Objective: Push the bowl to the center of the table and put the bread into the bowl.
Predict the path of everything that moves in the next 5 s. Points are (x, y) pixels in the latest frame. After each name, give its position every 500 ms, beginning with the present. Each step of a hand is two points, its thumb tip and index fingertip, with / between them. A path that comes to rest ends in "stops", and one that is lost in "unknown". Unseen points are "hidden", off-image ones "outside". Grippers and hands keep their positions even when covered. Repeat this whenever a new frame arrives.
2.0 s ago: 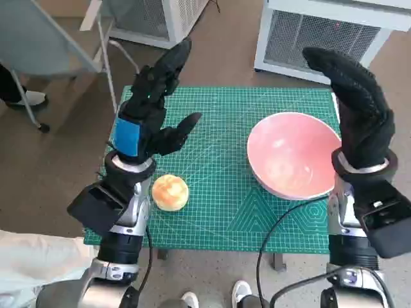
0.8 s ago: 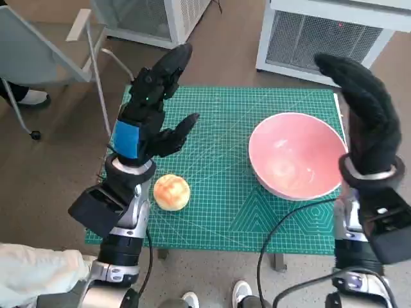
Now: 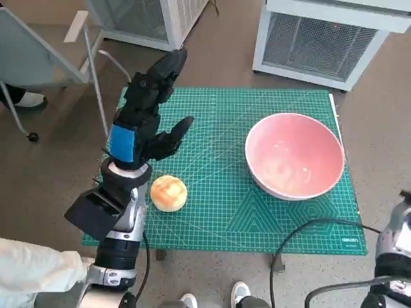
pink bowl: (296, 157) (296, 157) (296, 157) (272, 152) (251, 150) (237, 149) stops
left robot hand: (192, 118)/(184, 51) (189, 118)/(179, 50) (179, 119)/(170, 53) (169, 125)/(158, 61) (156, 129)/(141, 68) (146, 135)/(129, 74) (137, 143)/(117, 89) (127, 161)/(114, 113) (128, 183)/(115, 141) (132, 185)/(119, 148) (135, 185)/(123, 153)
right robot hand: outside (405, 141)/(382, 131) (378, 134)/(351, 128) (348, 118)/(322, 114) (326, 104)/(300, 102) (309, 90)/(284, 91) (325, 63)/(294, 60) (333, 51)/(292, 30) (301, 84)/(254, 52) (298, 88)/(251, 55) (295, 92)/(249, 58)

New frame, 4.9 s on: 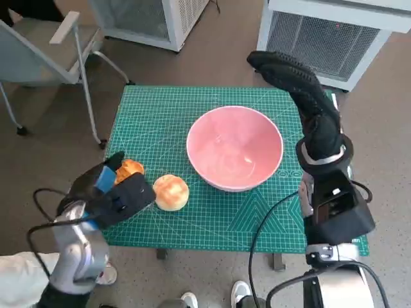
left robot hand: (135, 186)/(123, 153) (136, 183)/(125, 154) (130, 167)/(131, 146) (130, 123)/(135, 101) (156, 99)/(165, 80) (147, 127)/(154, 92) (137, 165)/(127, 109) (145, 180)/(132, 127) (152, 183)/(142, 138) (156, 183)/(144, 145) (153, 181)/(142, 147)
right robot hand: (295, 92)/(249, 58) (295, 93)/(249, 59) (297, 94)/(252, 60) (307, 98)/(264, 62) (314, 102)/(274, 64) (323, 104)/(283, 65) (323, 106)/(284, 68) (319, 106)/(278, 70) (317, 106)/(276, 70) stops

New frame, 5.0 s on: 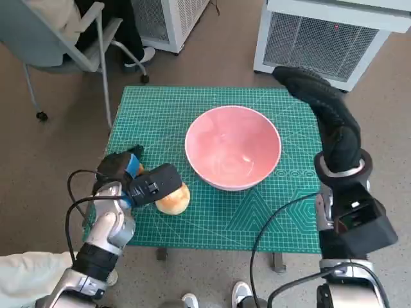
oblong bread loaf: (122, 182) (115, 182) (116, 182) (121, 164) (129, 151) (137, 140) (185, 111) (208, 120) (217, 130) (222, 148) (228, 162)
left robot hand: (153, 181)/(142, 148) (148, 180)/(141, 142) (148, 177)/(147, 153) (150, 158)/(154, 132) (161, 146)/(167, 117) (170, 136)/(175, 108) (217, 117)/(233, 89) (243, 128)/(262, 105) (242, 140)/(262, 113) (234, 147)/(259, 103) (215, 147)/(237, 89)
right robot hand: (316, 106)/(274, 71) (313, 109)/(270, 73) (312, 109)/(270, 74) (313, 109)/(271, 74) (315, 109)/(274, 74) (316, 109)/(275, 74) (315, 109)/(274, 75) (320, 114)/(280, 79) (324, 114)/(286, 78) (323, 114)/(285, 78) (322, 114)/(282, 80)

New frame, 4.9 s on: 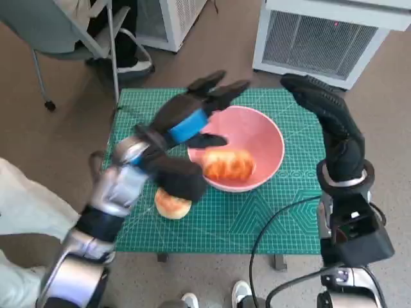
oblong bread loaf: (227, 165) (229, 156) stops
round bread bun: (175, 200) (175, 200) (175, 200) (175, 200) (175, 200) (172, 199) (165, 198) (171, 158) (192, 116) (234, 128) (236, 150)
left robot hand: (226, 141)/(249, 83) (184, 163)/(206, 106) (154, 187)/(179, 134) (154, 204)/(181, 161) (161, 213)/(188, 177) (163, 214)/(190, 184) (158, 213)/(183, 188) (163, 176)/(185, 147) (184, 138)/(206, 104) (226, 145)/(253, 119) (232, 158)/(262, 129)
human hand: outside outside (105, 143)/(110, 153) (107, 147)/(109, 157) (106, 151)/(105, 161) (88, 160)/(88, 173) (48, 174)/(48, 196) outside outside (38, 178)/(38, 194) outside

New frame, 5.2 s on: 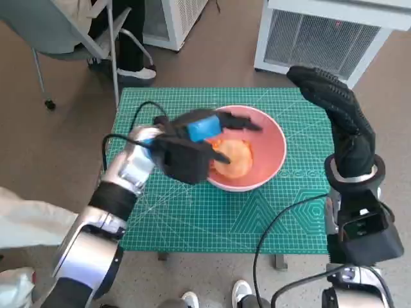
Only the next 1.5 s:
round bread bun: (232, 158) (232, 171) stops
left robot hand: (229, 161)/(261, 129) (234, 112)/(234, 42) (221, 107)/(209, 31) (217, 107)/(207, 28)
right robot hand: (329, 108)/(289, 72) (334, 99)/(298, 60) (333, 80)/(299, 38) (331, 72)/(295, 29)

